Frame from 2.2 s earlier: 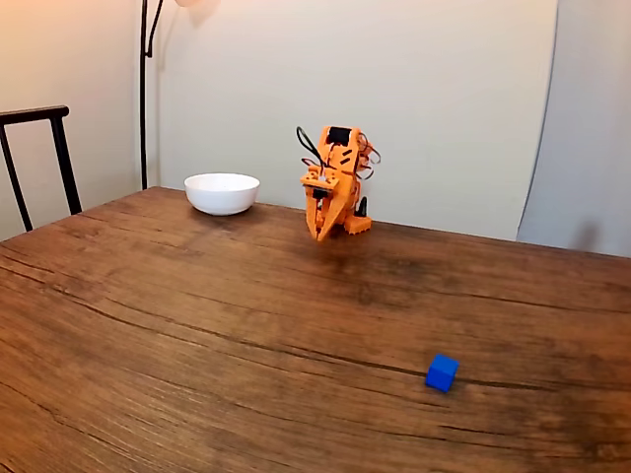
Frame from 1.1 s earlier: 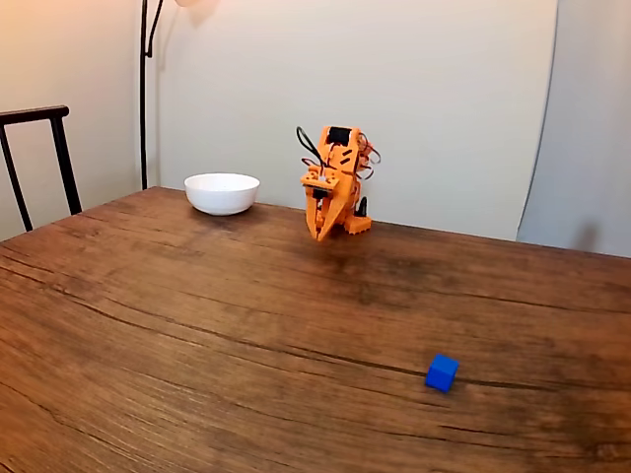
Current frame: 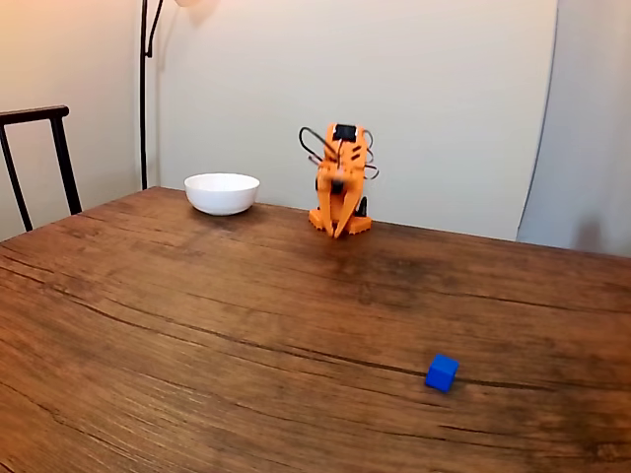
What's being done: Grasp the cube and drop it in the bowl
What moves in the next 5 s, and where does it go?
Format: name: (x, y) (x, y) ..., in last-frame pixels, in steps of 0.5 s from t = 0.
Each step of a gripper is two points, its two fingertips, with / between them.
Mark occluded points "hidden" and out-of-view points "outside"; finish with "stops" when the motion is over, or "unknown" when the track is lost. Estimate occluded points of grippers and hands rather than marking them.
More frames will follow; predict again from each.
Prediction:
gripper: (335, 225)/(335, 225) (347, 138)/(347, 138) (350, 88)/(350, 88) (370, 71)/(370, 71) (416, 115)/(416, 115) (447, 172)/(447, 172) (483, 230)/(472, 232) (505, 289)/(453, 302) (502, 305)/(427, 324) (499, 334)/(428, 349) (490, 335)/(418, 348)

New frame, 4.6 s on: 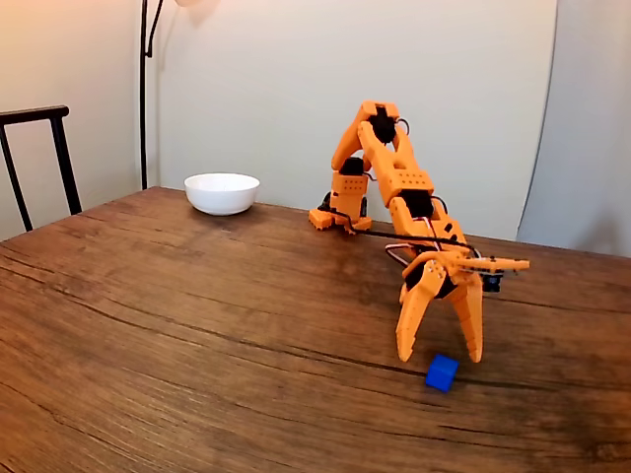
blue cube: (442, 372) (442, 372) (442, 366) (443, 361) (443, 359) (440, 359) (440, 359) (441, 359) (442, 359) (444, 358) (444, 341)
gripper: (499, 333)/(428, 349) (490, 335)/(418, 347) (489, 366)/(433, 375) (480, 372)/(467, 374) (487, 359)/(442, 368) (478, 337)/(427, 346) (485, 338)/(435, 347) (480, 344)/(452, 349) (472, 345)/(445, 348) (472, 344)/(455, 346) (469, 325)/(450, 327)

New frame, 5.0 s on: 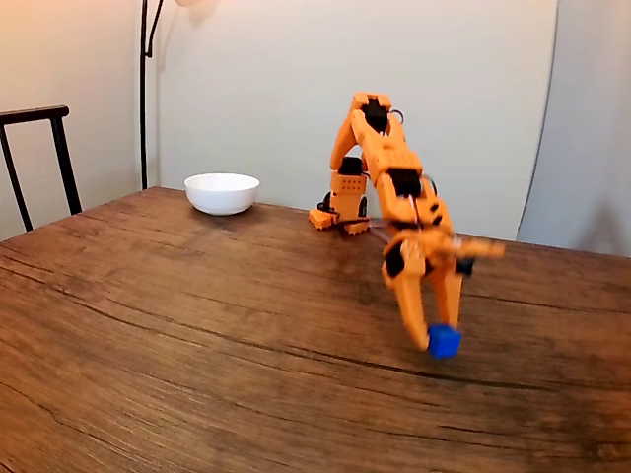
blue cube: (444, 341) (391, 271) (338, 201) (292, 143) (275, 136) (273, 137) (272, 139) (263, 143) (251, 151) (242, 161) (236, 169)
gripper: (469, 325)/(450, 327) (432, 219)/(413, 221) (357, 163)/(341, 166) (292, 126)/(281, 128) (271, 115)/(265, 118) (267, 121)/(264, 123) (265, 125)/(266, 127) (250, 136)/(254, 139) (242, 138)/(247, 142) (233, 146)/(238, 150) (227, 151)/(233, 156)

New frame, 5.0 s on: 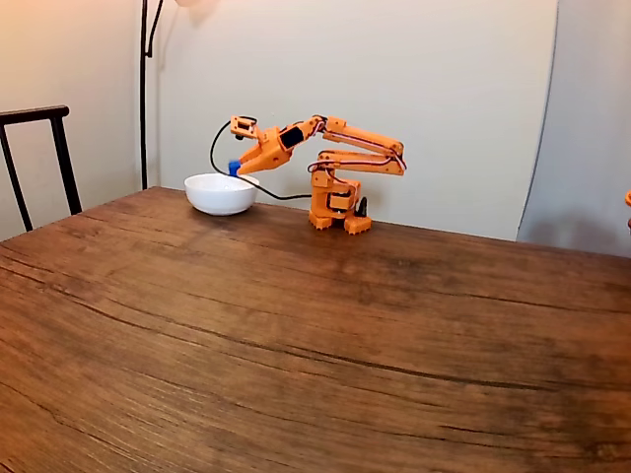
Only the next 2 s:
gripper: (227, 151)/(233, 156) (230, 150)/(239, 158) (227, 130)/(228, 131) (250, 117)/(249, 118) (295, 126)/(294, 126)

